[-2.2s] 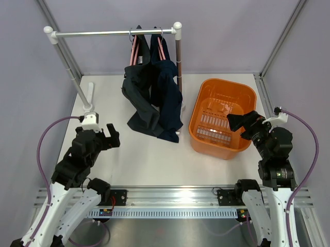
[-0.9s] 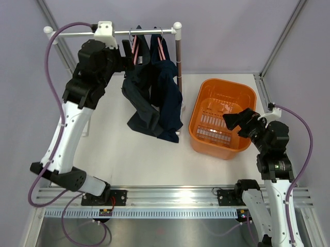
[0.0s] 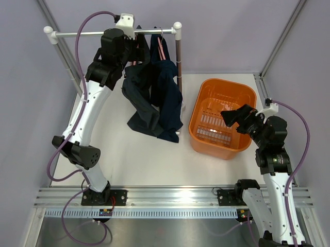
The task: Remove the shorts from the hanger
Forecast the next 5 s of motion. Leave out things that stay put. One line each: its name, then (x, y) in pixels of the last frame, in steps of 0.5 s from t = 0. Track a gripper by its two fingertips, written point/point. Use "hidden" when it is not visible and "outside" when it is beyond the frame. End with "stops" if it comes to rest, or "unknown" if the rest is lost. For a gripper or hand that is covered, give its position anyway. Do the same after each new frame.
dark grey shorts: (142, 93) (142, 93) (143, 92) (142, 91) (139, 91) (134, 96) (131, 124) (128, 151) (126, 160) (125, 162) (123, 164)
pink hanger: (134, 58) (134, 58) (135, 58) (136, 56) (133, 56) (128, 66) (127, 101) (124, 133) (124, 141) (123, 143) (121, 145)
robot's left gripper: (125, 46)/(143, 48) (127, 47)/(145, 49) (130, 49)/(142, 50) (135, 51)/(137, 51) (133, 50)/(133, 50) (127, 61)/(128, 61) (127, 95)/(128, 95) (126, 125)/(126, 125) (127, 134)/(128, 134) (127, 136)/(127, 136) (124, 140)/(124, 140)
robot's right gripper: (222, 112)/(235, 117) (221, 112)/(234, 117) (221, 111)/(234, 116) (221, 111)/(234, 116) (220, 111)/(233, 116) (219, 111)/(231, 116) (208, 113)/(220, 114) (167, 124)/(179, 120) (138, 129)/(152, 125) (137, 127)/(147, 124) (146, 119)/(146, 119)

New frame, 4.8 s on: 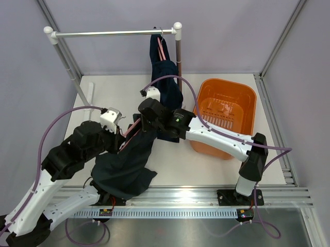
dark grey shorts: (123, 164) (122, 165) (125, 163) (126, 164) (131, 164) (151, 163) (259, 114) (283, 93) (232, 96) (234, 106) (219, 121)
pink hanger: (122, 145) (120, 144) (122, 136) (125, 119) (126, 98) (122, 88) (124, 103) (127, 107) (128, 109) (129, 112) (129, 111)
robot's left gripper: (125, 138)/(125, 138) (121, 142)/(121, 143) (117, 144)/(117, 144) (120, 126)/(120, 126) (124, 97)/(124, 97) (118, 89)/(119, 89) (121, 103)/(122, 103) (124, 107)/(125, 107) (126, 108)/(126, 108) stops
robot's right gripper: (143, 122)/(143, 122) (150, 116)/(150, 116) (155, 112)/(155, 112) (132, 152)/(132, 152) (123, 173)/(123, 173) (155, 129)/(155, 129) (329, 64)/(329, 64) (298, 27)/(298, 27) (275, 19)/(275, 19) (244, 65)/(244, 65) (224, 94)/(239, 99)

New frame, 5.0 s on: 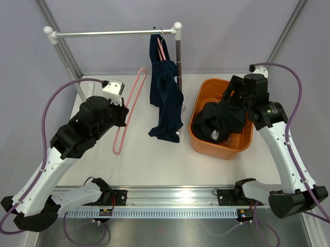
pink hanger: (129, 112) (129, 104) (131, 80) (126, 66) (121, 56) (124, 49) (124, 52) (119, 60) (120, 57) stops
robot's left gripper: (128, 109)/(128, 110) (129, 99)/(129, 99) (128, 74)/(128, 75) (122, 62)/(123, 62) (118, 53)/(119, 52) (121, 48)/(121, 47) (122, 49)/(122, 49) (115, 53)/(118, 53) (101, 48)/(106, 48) (142, 56)/(147, 56) (162, 55)/(167, 55)
robot's right gripper: (224, 94)/(239, 99) (218, 94)/(235, 99) (207, 101)/(224, 103) (203, 104)/(218, 105) (198, 104)/(213, 105) (198, 104)/(213, 105) (197, 105)/(212, 106) (196, 106)/(211, 106) (198, 108)/(213, 108) (199, 109)/(214, 110) (200, 113)/(216, 113)

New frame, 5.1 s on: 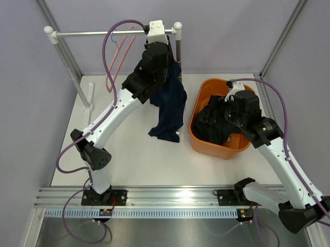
navy blue shorts: (168, 92) (167, 91) (166, 91) (163, 89) (161, 88) (154, 96) (146, 117) (138, 139) (136, 143) stops
pink hanger: hidden hidden hidden (161, 56) (155, 58) (150, 67) (146, 92) (142, 119) (140, 125) (138, 129) (138, 130)
robot's left gripper: (162, 48)/(168, 47) (158, 46)/(164, 45) (155, 46)/(162, 44) (159, 44)/(159, 44) (152, 46)/(153, 46) (150, 52)/(150, 52) (142, 70)/(143, 70) (150, 108)/(150, 108) (148, 112)/(149, 113) (147, 117)/(147, 117) (140, 122)/(141, 122)
robot's right gripper: (200, 113)/(215, 113) (200, 113)/(215, 113) (199, 113)/(215, 113) (199, 113)/(215, 113) (199, 113)/(214, 113) (199, 113)/(214, 113) (191, 112)/(207, 111) (165, 118)/(181, 113) (156, 120)/(170, 117) (162, 112)/(164, 112) (168, 103)/(169, 103)

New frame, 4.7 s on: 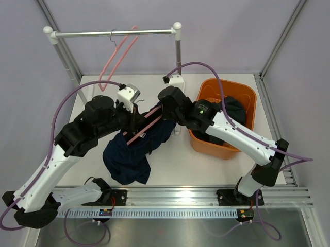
navy blue shorts: (134, 146) (137, 145) (136, 147) (135, 149) (138, 148) (140, 142) (141, 149) (141, 148) (147, 160) (162, 160) (207, 98)
pink hanger: (138, 130) (138, 130) (136, 128) (135, 114) (138, 95) (127, 68) (122, 62) (114, 54) (107, 47) (110, 54) (119, 78)
robot's left gripper: (145, 118)/(145, 119) (138, 125)/(138, 126) (134, 126)/(135, 127) (129, 115)/(130, 115) (133, 94)/(133, 94) (123, 68)/(124, 68) (116, 61)/(117, 61) (107, 47)/(108, 47) (97, 40)/(98, 40) (104, 45)/(104, 45) (114, 69)/(115, 69)
robot's right gripper: (165, 109)/(166, 109) (171, 98)/(172, 98) (171, 104)/(171, 104) (161, 121)/(161, 121) (137, 148)/(138, 148) (140, 161)/(140, 161) (147, 166)/(147, 166) (161, 160)/(162, 160) (166, 154)/(167, 154) (174, 130)/(175, 129) (237, 51)/(238, 51)

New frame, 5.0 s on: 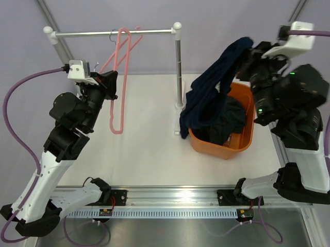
navy blue shorts: (212, 91) (247, 101) (223, 95) (218, 116) (216, 125) stops
pink hanger: (120, 81) (126, 98) (125, 107) (129, 109) (136, 92) (139, 71) (139, 59) (141, 58) (142, 57) (141, 58) (140, 60)
robot's left gripper: (115, 71)/(116, 71) (124, 85)/(125, 85) (124, 94)/(125, 94) (131, 96)/(132, 96) (140, 79)/(141, 79) (140, 58)/(140, 58) (140, 45)/(141, 45) (142, 45)/(143, 45) (141, 45)/(142, 45) stops
robot's right gripper: (243, 46)/(244, 46) (289, 14)/(290, 15) (241, 29)/(242, 29) (235, 80)/(235, 80) (219, 105)/(222, 106) (207, 108)/(225, 111) (205, 111)/(223, 113) (203, 111)/(220, 113) (203, 112)/(220, 113) stops

